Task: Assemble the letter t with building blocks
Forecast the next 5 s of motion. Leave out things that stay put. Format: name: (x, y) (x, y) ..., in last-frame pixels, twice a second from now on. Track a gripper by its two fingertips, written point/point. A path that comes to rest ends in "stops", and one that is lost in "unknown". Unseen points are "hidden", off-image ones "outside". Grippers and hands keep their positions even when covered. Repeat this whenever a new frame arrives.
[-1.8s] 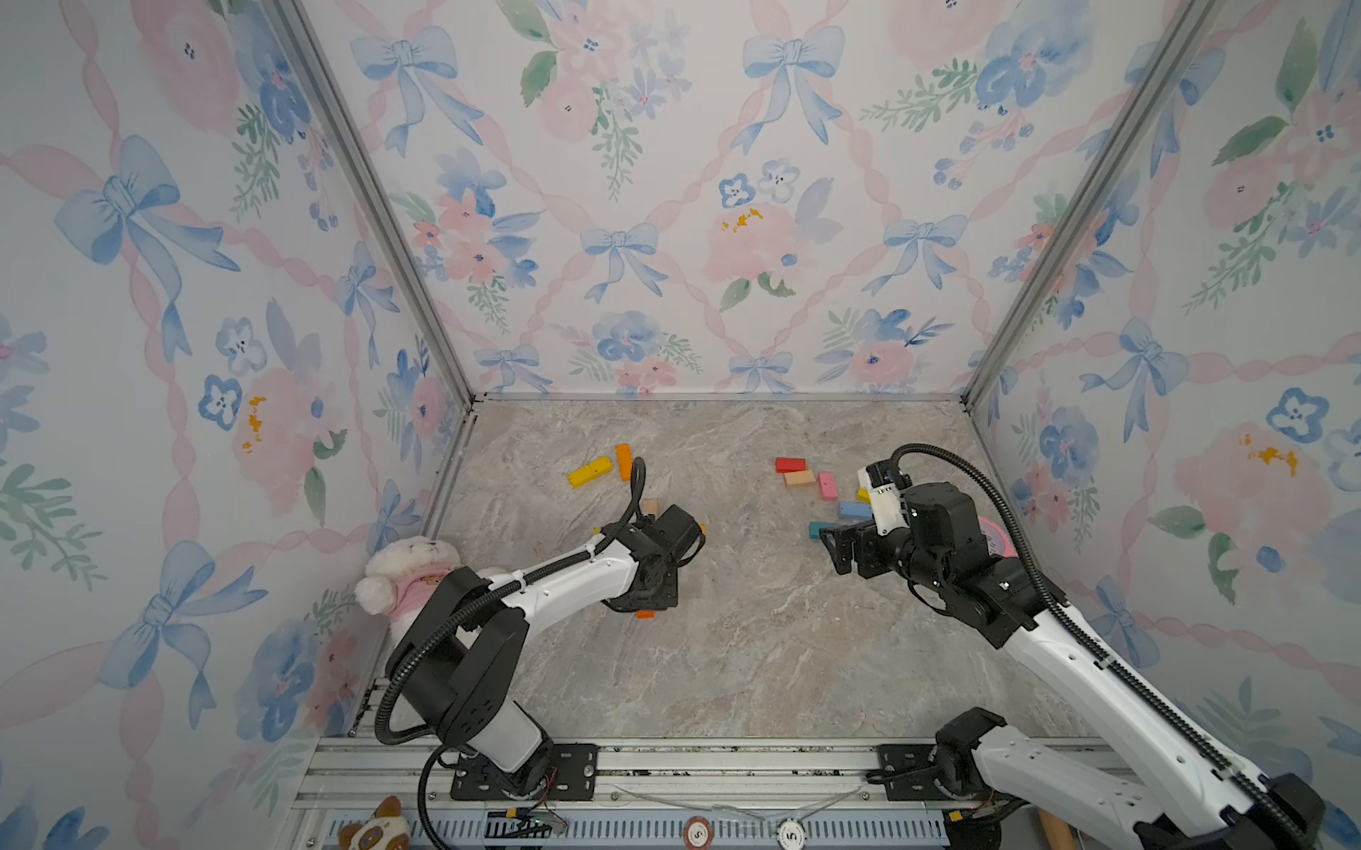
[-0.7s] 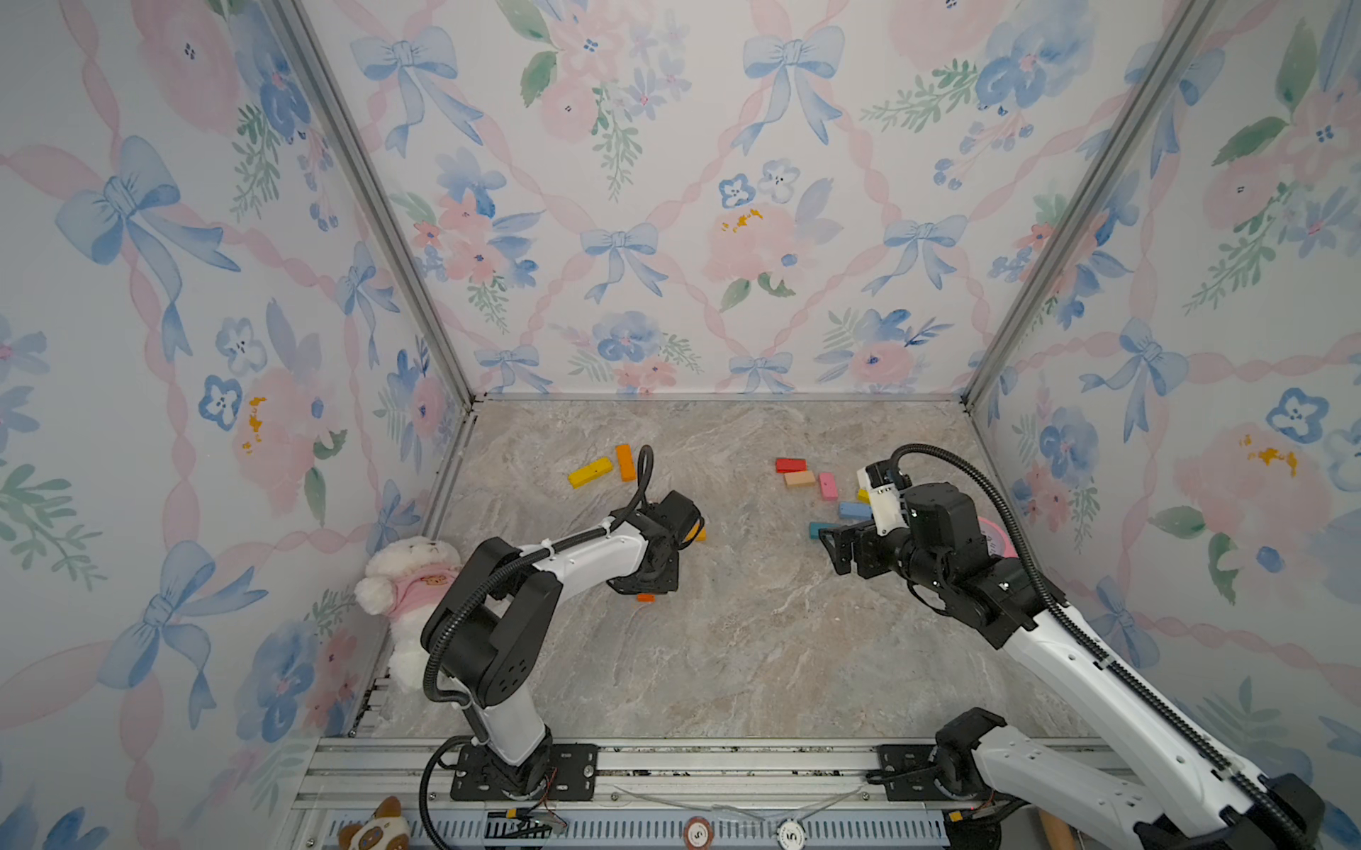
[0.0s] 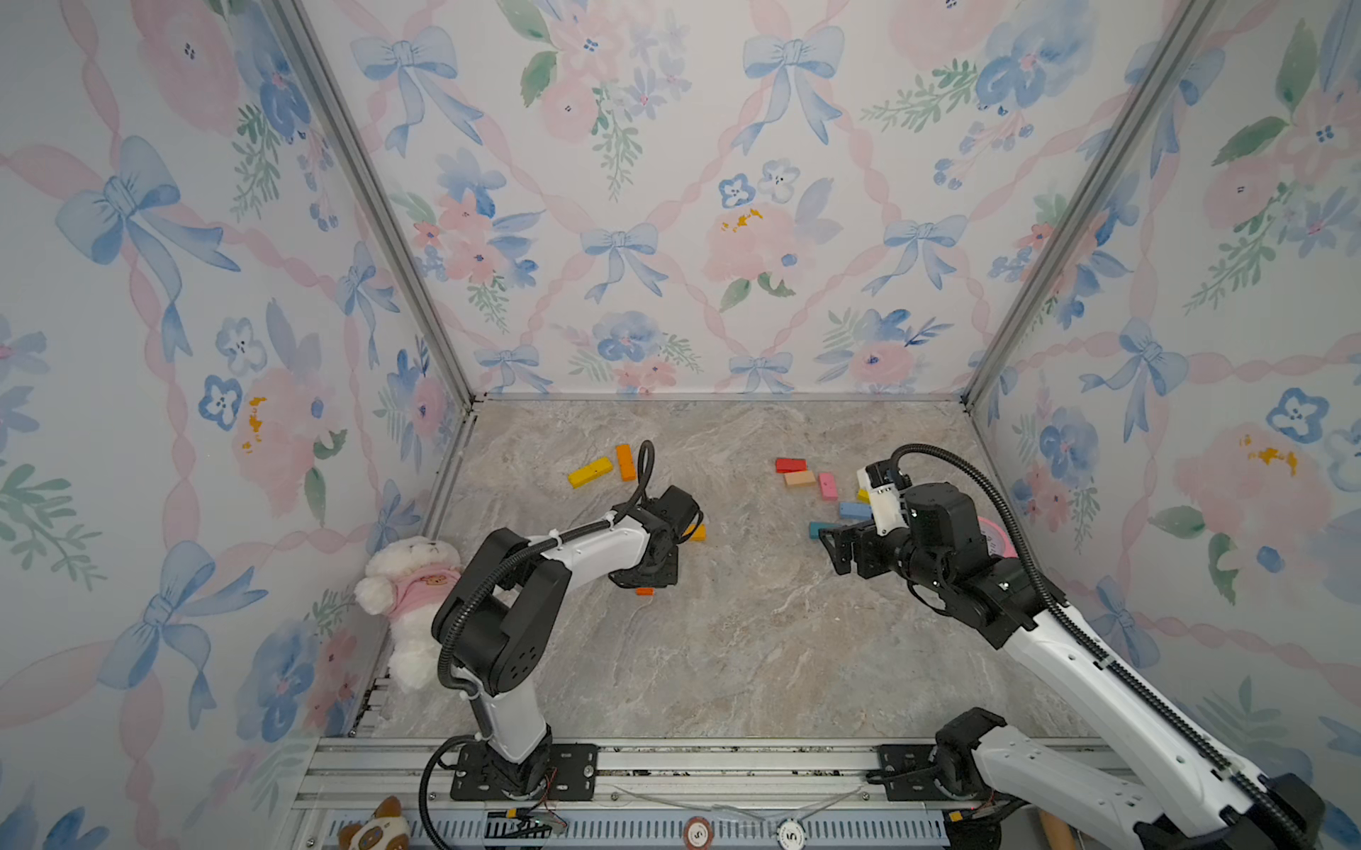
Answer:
robot's left gripper: (638, 576)/(653, 577) (638, 572)/(653, 572) (638, 569)/(654, 570) (634, 569)/(657, 570) (632, 566)/(666, 567) (632, 531)/(670, 529) (597, 496)/(634, 494) (600, 452)/(632, 451) (608, 454)/(635, 452) stops

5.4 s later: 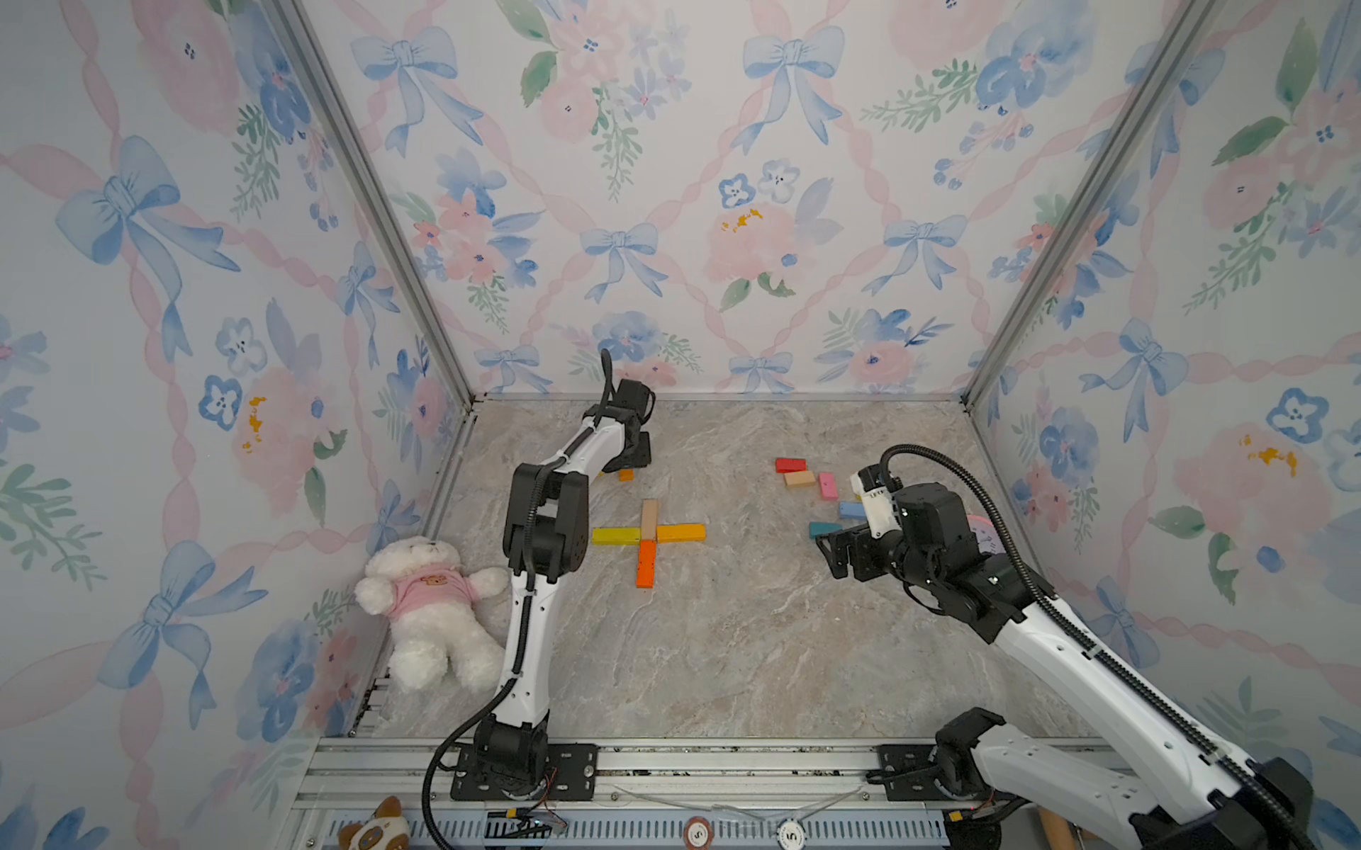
orange long block: (625, 461) (625, 461) (629, 453) hidden (634, 599) (632, 619) (634, 623) (636, 622) stops
robot's left gripper: (617, 460)/(637, 459) (621, 459)/(635, 458) (627, 451)/(642, 451) (623, 531)/(639, 532) (629, 595)/(646, 596) (629, 615)/(645, 616) (629, 620)/(645, 621) (632, 619)/(648, 619) stops

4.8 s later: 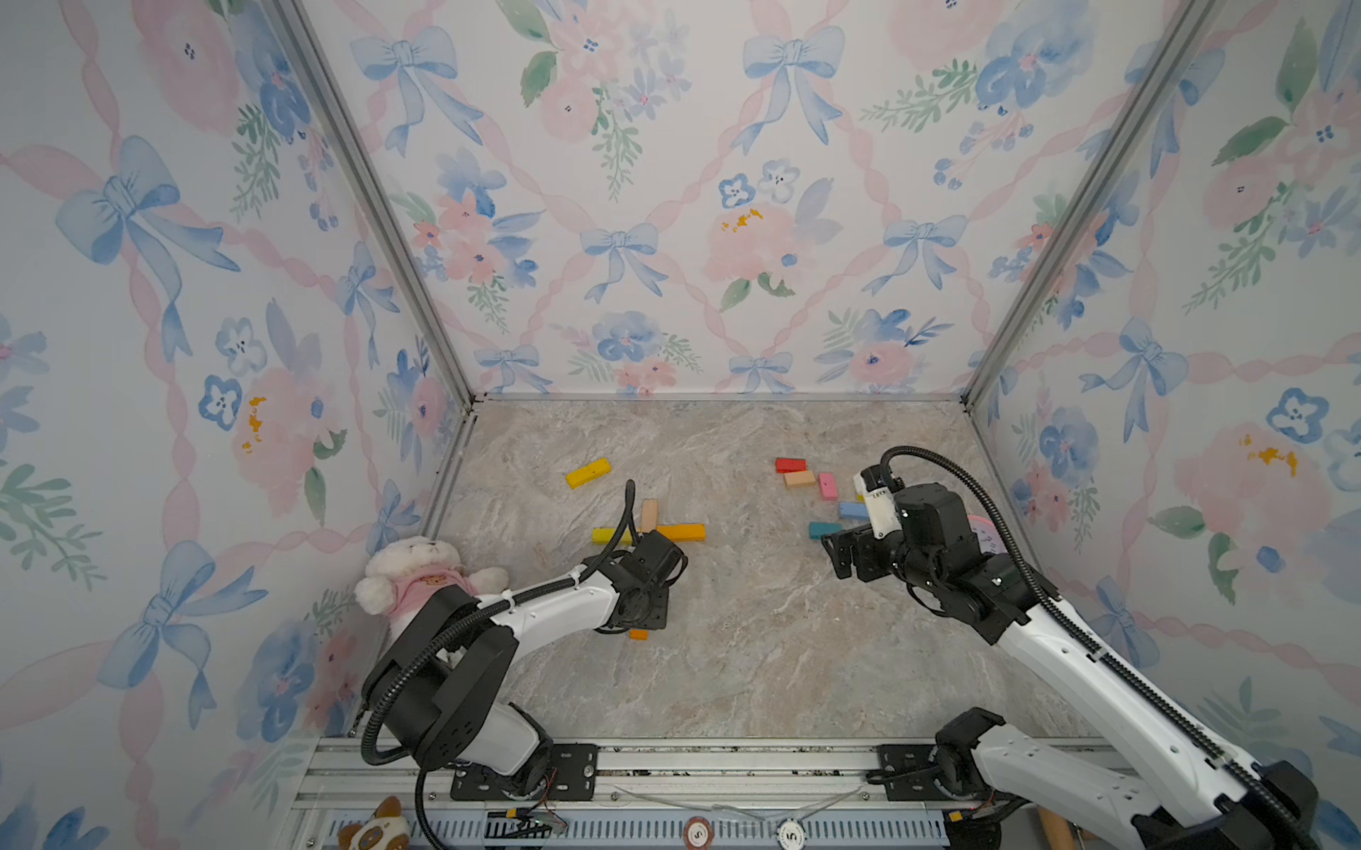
robot's left gripper: (633, 611)/(651, 612) (632, 609)/(650, 610) (626, 608)/(656, 609) (621, 589)/(661, 590) (595, 545)/(636, 542) (566, 503)/(605, 503) (562, 470)/(594, 471) (563, 466)/(594, 468) (570, 463)/(599, 466) (581, 467)/(608, 469) (581, 472)/(609, 474)

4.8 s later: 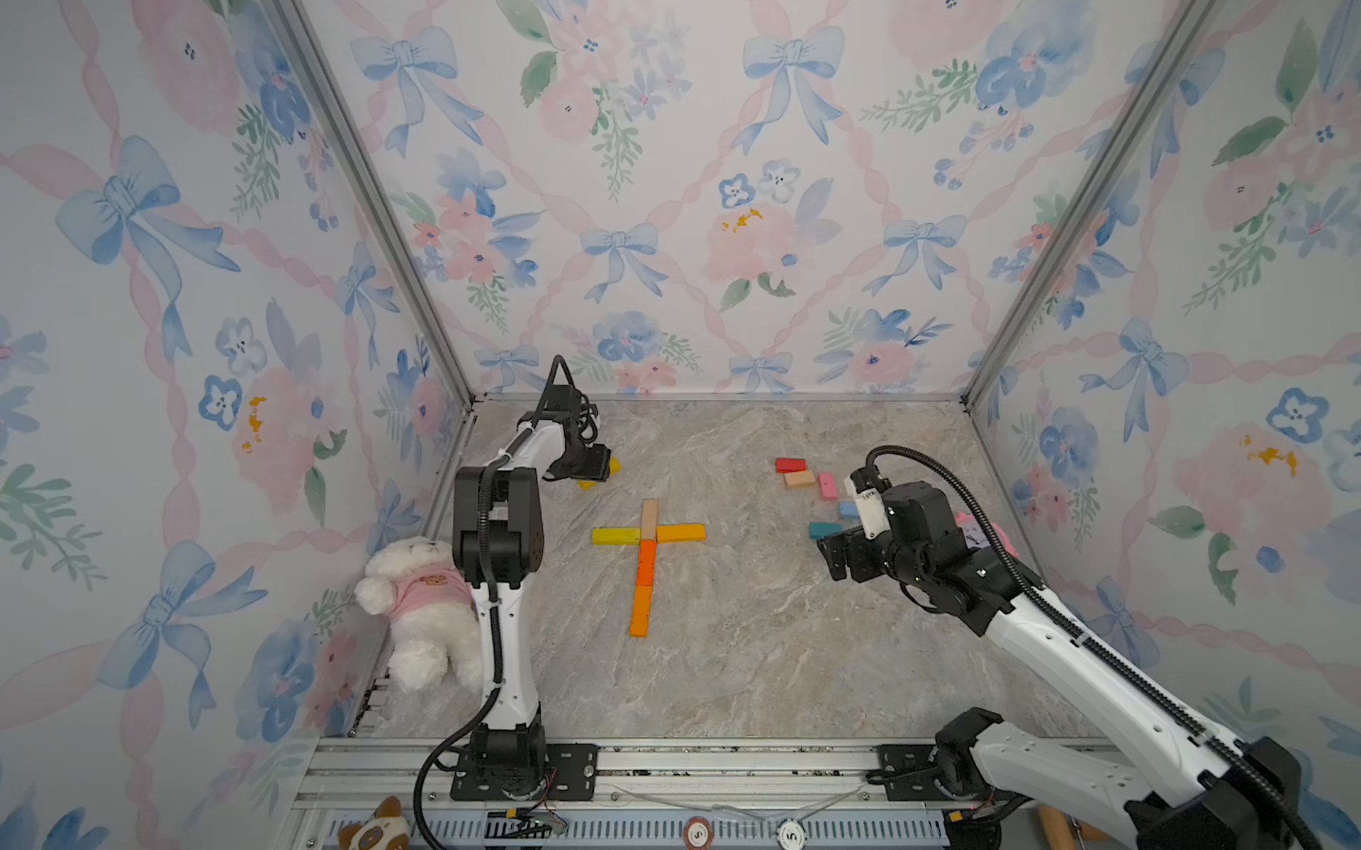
yellow long block: (598, 474) (599, 474) (599, 474) (600, 473) (615, 467) (687, 489) (708, 580) (708, 616) (697, 629) (685, 631) (682, 631)
robot's left gripper: (581, 471)/(609, 473) (584, 472)/(610, 474) (583, 469)/(610, 473) (592, 471)/(607, 474) (612, 457)/(625, 462) (681, 480)/(691, 494) (702, 567)/(707, 586) (702, 601)/(706, 619) (692, 617)/(694, 635) (681, 628)/(683, 647) (678, 632)/(677, 651)
robot's right gripper: (818, 543)/(869, 526) (818, 543)/(869, 526) (818, 543)/(869, 526) (818, 543)/(869, 526) (820, 541)/(872, 524) (828, 536)/(881, 520) (848, 525)/(905, 511) stops

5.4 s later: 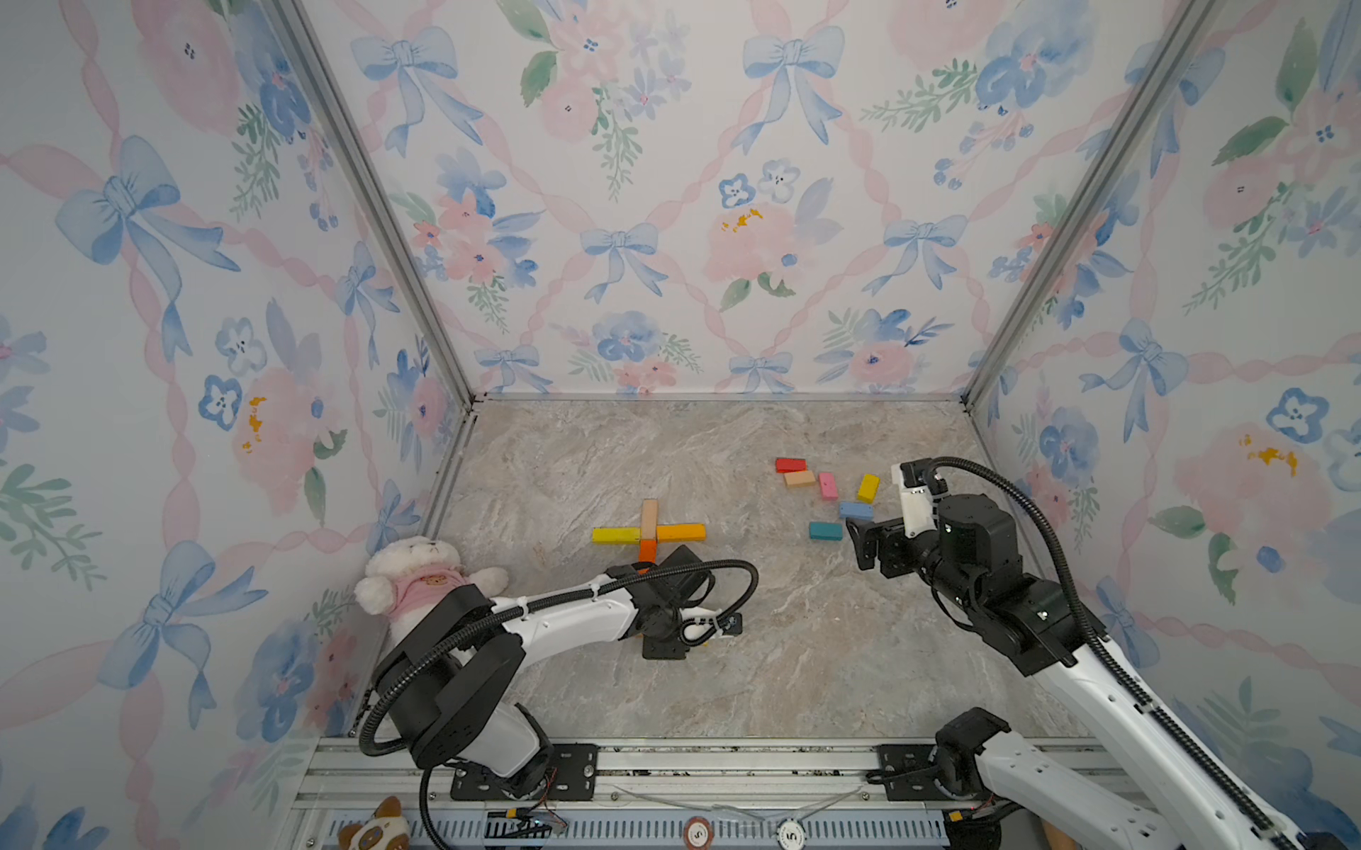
robot's left gripper: (681, 627)/(680, 645) (680, 624)/(679, 643) (678, 623)/(677, 642) (676, 623)/(674, 642) (675, 619)/(673, 645) (672, 611)/(669, 650) (692, 562)/(696, 614) (693, 499)/(720, 564) (645, 449)/(702, 485) (637, 463)/(693, 496) (647, 489)/(698, 530)

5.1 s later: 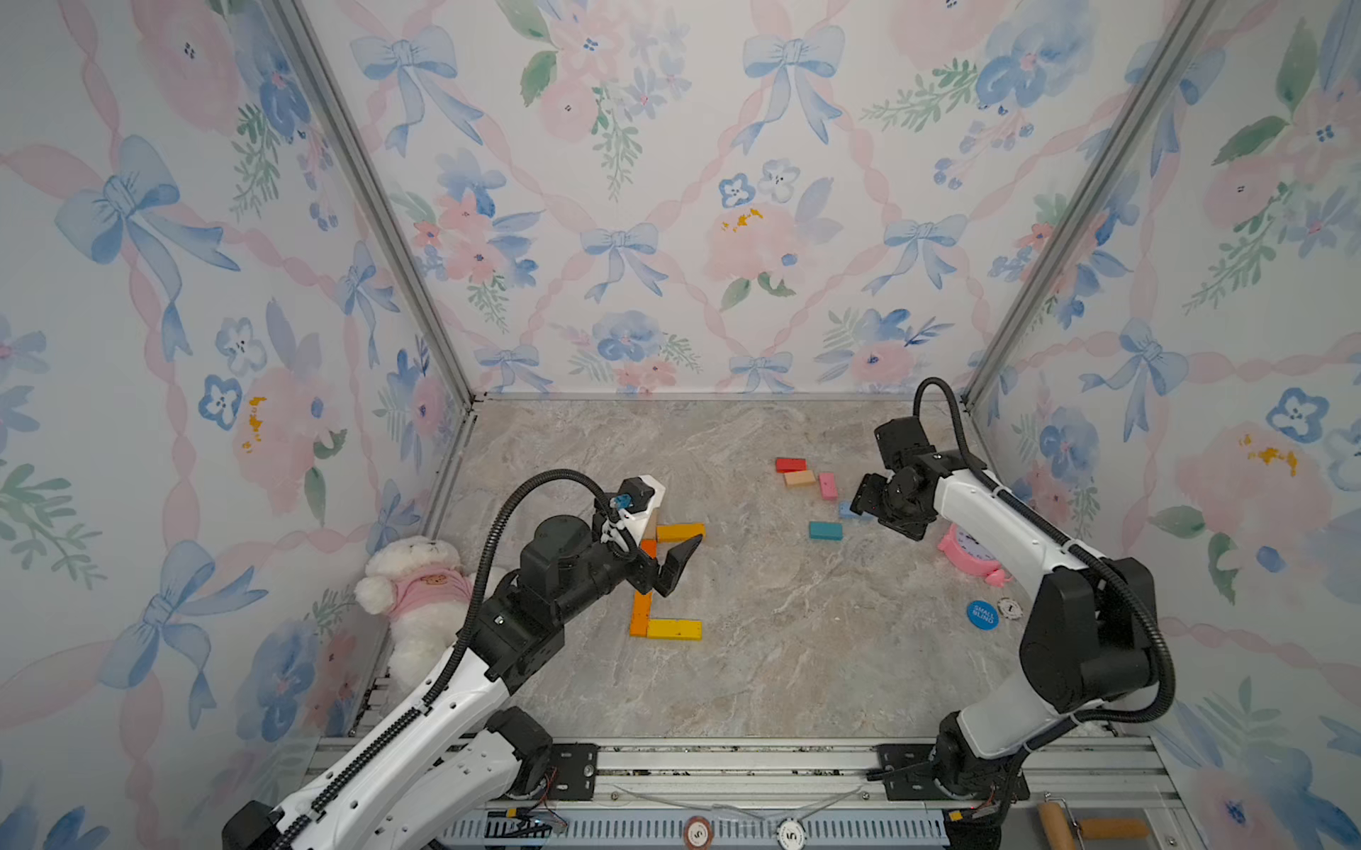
light blue block: (855, 510) (855, 510) (855, 510) (855, 510) (855, 510) (856, 511) (861, 516) hidden (800, 516) (795, 522) (789, 529)
robot's right gripper: (860, 508)/(899, 525) (852, 501)/(881, 519) (845, 499)/(874, 522) (845, 498)/(872, 522) (847, 500)/(873, 523) (850, 504)/(871, 521) (855, 510)/(868, 520) (856, 499)/(870, 505) (798, 502)/(814, 502) (781, 520)/(797, 520) (778, 526)/(793, 527)

